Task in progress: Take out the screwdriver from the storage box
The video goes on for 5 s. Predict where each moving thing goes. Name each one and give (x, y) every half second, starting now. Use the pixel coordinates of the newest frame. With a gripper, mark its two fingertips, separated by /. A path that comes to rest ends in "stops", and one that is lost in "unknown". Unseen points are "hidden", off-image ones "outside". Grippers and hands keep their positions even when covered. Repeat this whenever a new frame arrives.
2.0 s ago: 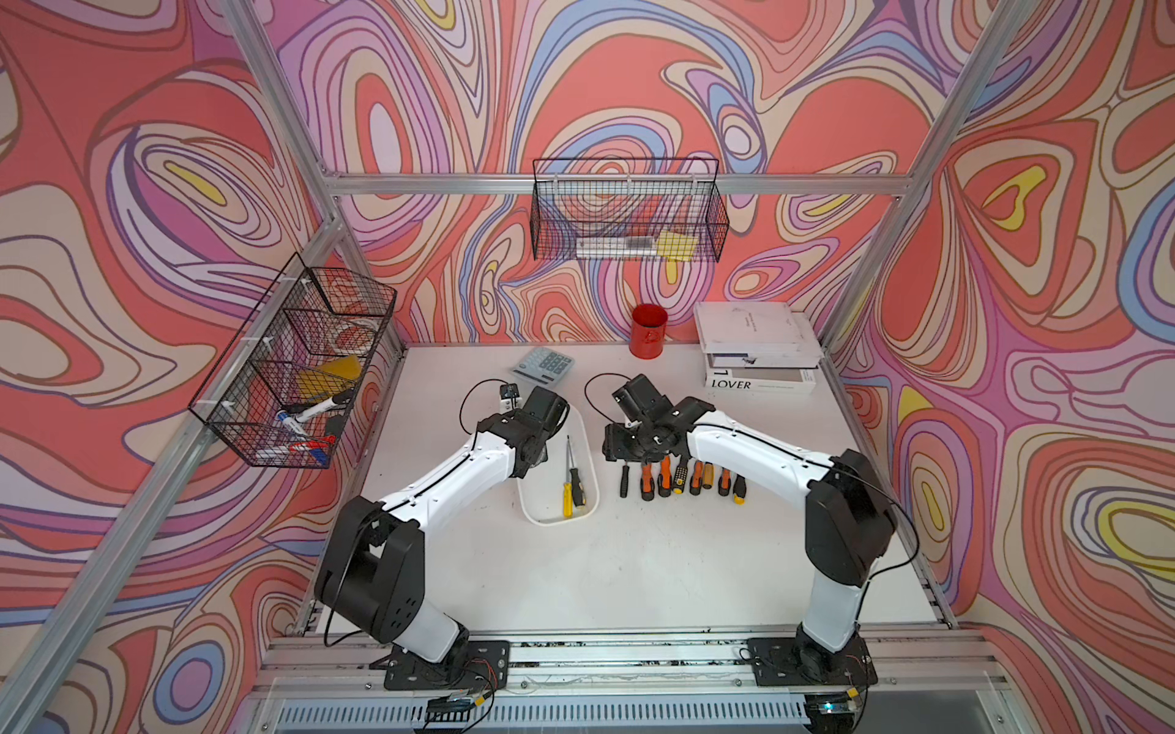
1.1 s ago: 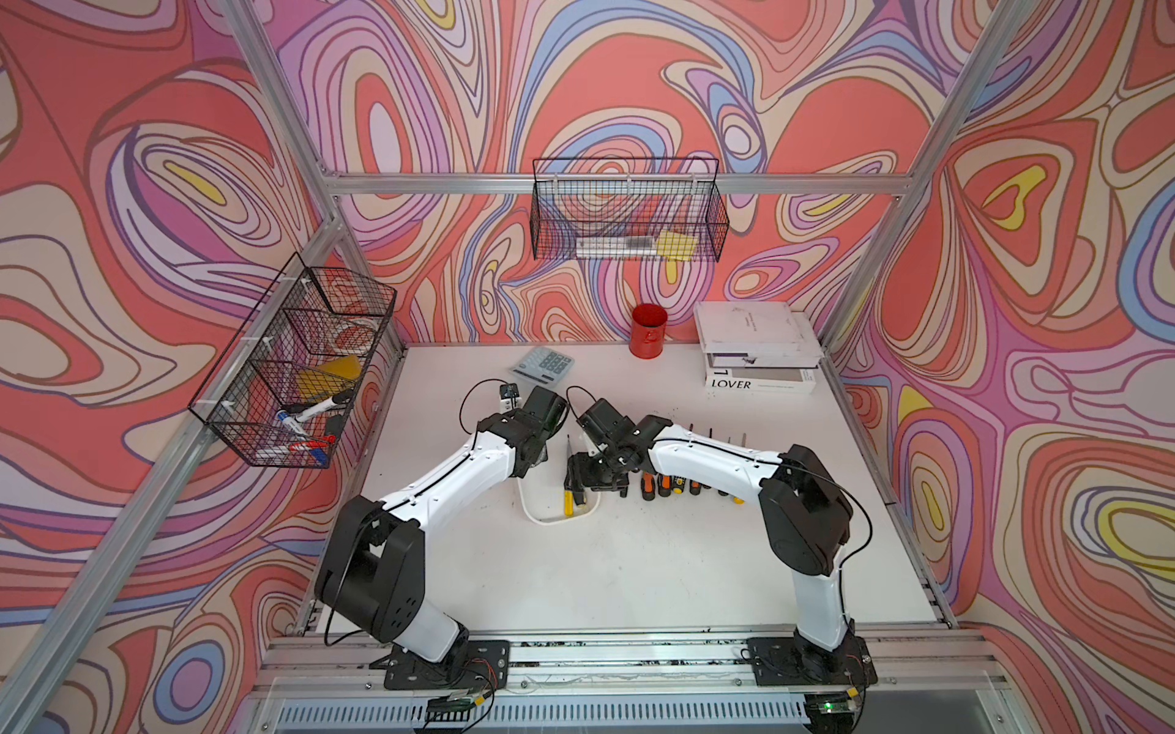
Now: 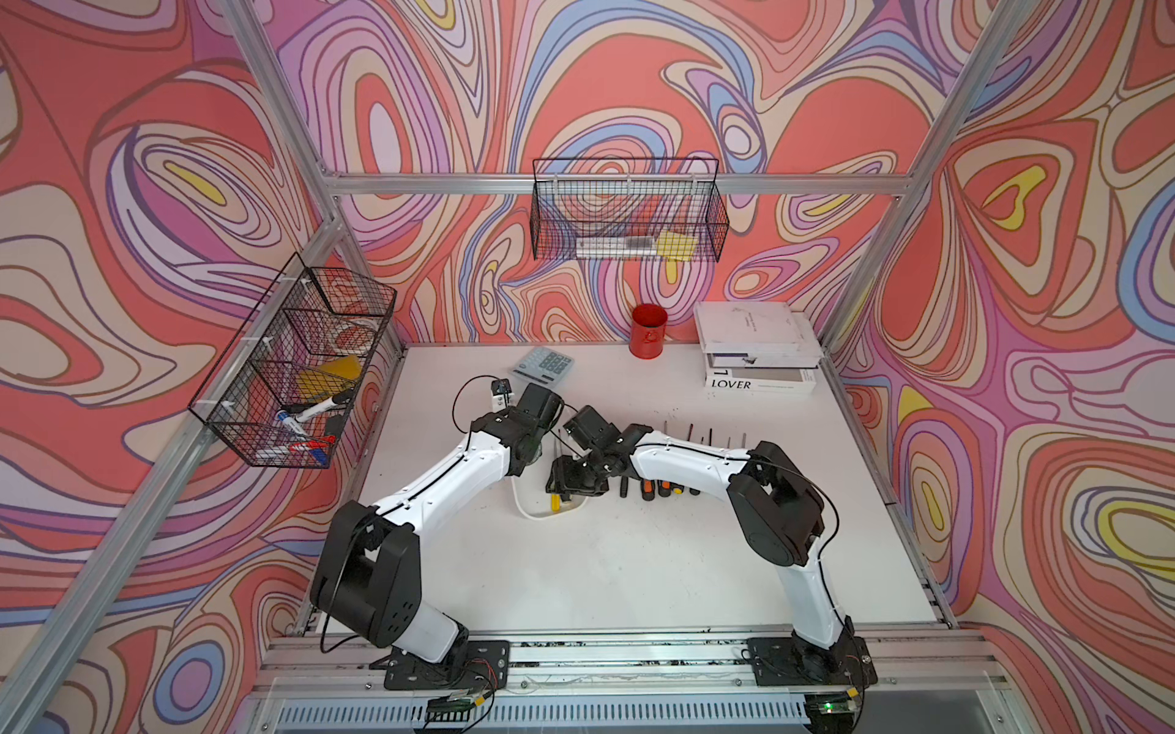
yellow screwdriver: (556, 484) (556, 484) (564, 486) (562, 486) (560, 486) (560, 486) (569, 477) (590, 449) (602, 456) (607, 466) (604, 466)
robot's right gripper: (546, 491)/(569, 492) (552, 492)/(570, 493) (557, 481)/(577, 481) (550, 494)/(570, 494) (547, 495)/(564, 496) (556, 495)/(562, 495) (564, 486)/(570, 486) (580, 452)/(586, 453) (603, 465)/(609, 465) (604, 477)/(610, 477) (598, 477)/(616, 477)

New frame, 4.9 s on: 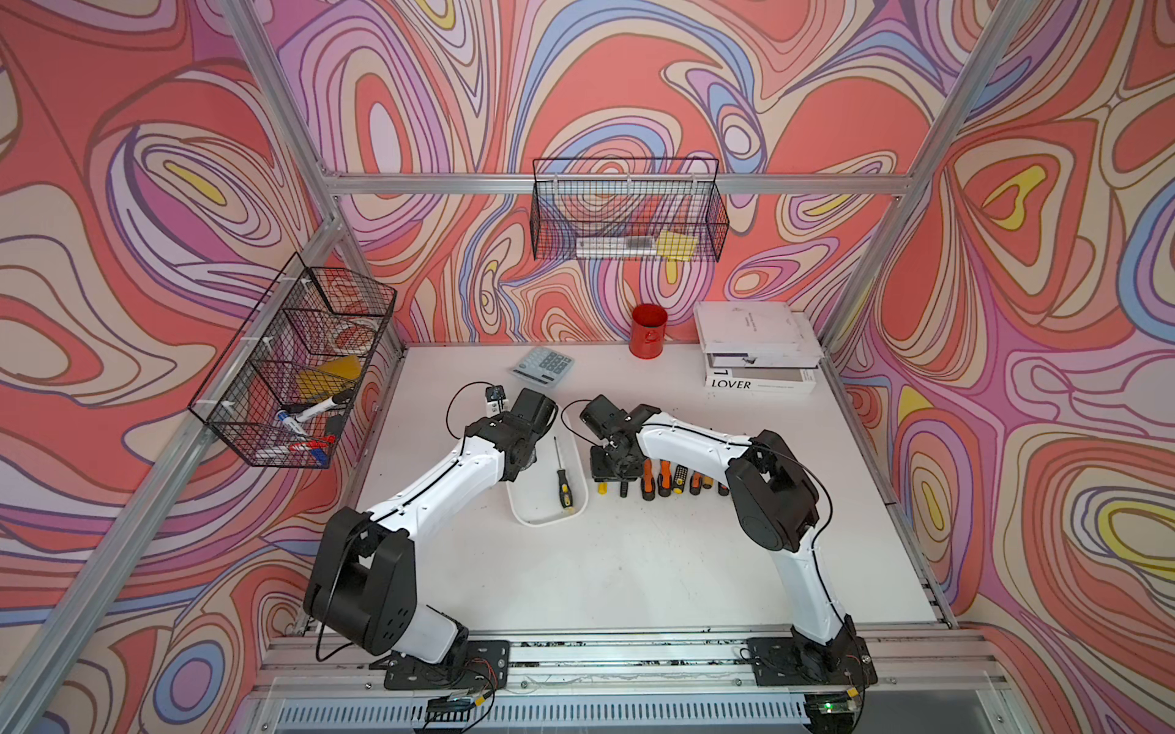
black screwdriver with yellow accents: (562, 477) (562, 477) (562, 477) (562, 477) (563, 477) (567, 476) (566, 475) (570, 473) (575, 462) (593, 439) (652, 420)
robot's right gripper: (598, 477)/(616, 477) (598, 477)/(617, 477) (590, 452)/(618, 452) (563, 482)/(593, 478) (544, 489)/(573, 488) (547, 496)/(578, 497) (539, 495)/(563, 498) (553, 499)/(563, 500) (561, 476)/(571, 476) (583, 453)/(593, 454) (648, 432)/(659, 432)

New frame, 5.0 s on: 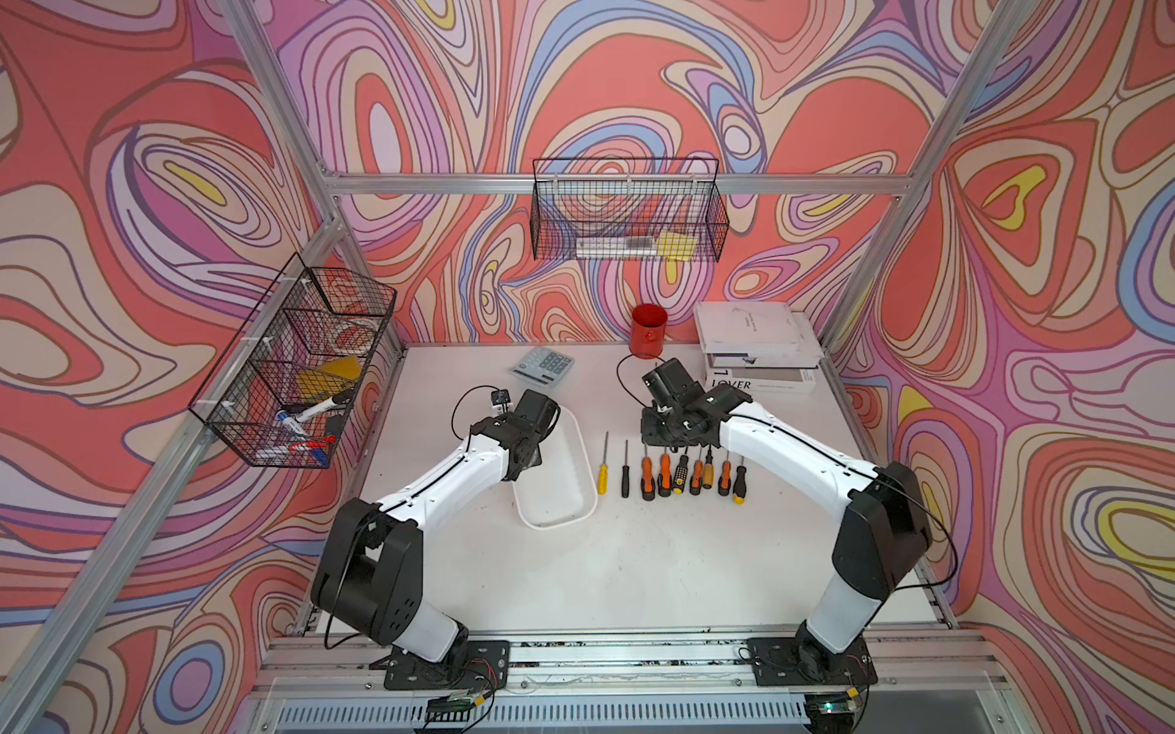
black screwdriver with yellow accents: (652, 420) (723, 437) (763, 454) (760, 464) stops
robot's left gripper: (505, 454)/(508, 453) (516, 456)/(519, 456) (520, 457)/(523, 457) (511, 457)/(514, 457) (517, 462)/(520, 461) (519, 462)/(522, 461) (519, 462)/(522, 461) (507, 468)/(530, 467) (488, 449)/(533, 444) (427, 430)/(480, 416) (431, 452)/(478, 443)
robot's right gripper: (648, 432)/(659, 432) (737, 449)/(748, 451) (768, 474)/(780, 477) (755, 488)/(766, 491) (751, 491)/(762, 494) (745, 489)/(770, 496) (748, 461)/(793, 475) (758, 440)/(805, 455) (754, 433)/(801, 447) (762, 423)/(810, 434) (772, 424)/(822, 433)

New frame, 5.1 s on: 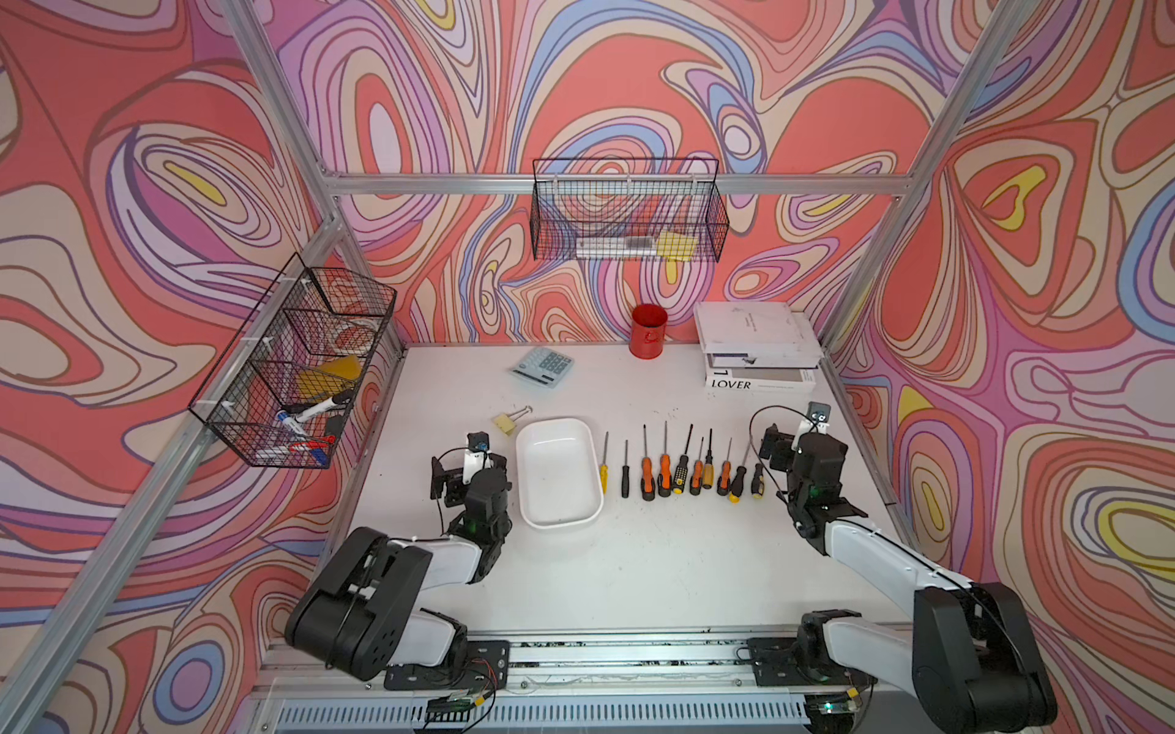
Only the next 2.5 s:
robot's right gripper: (774, 426)/(823, 436) (770, 425)/(815, 437) (763, 419)/(807, 432) (752, 427)/(796, 436) stops

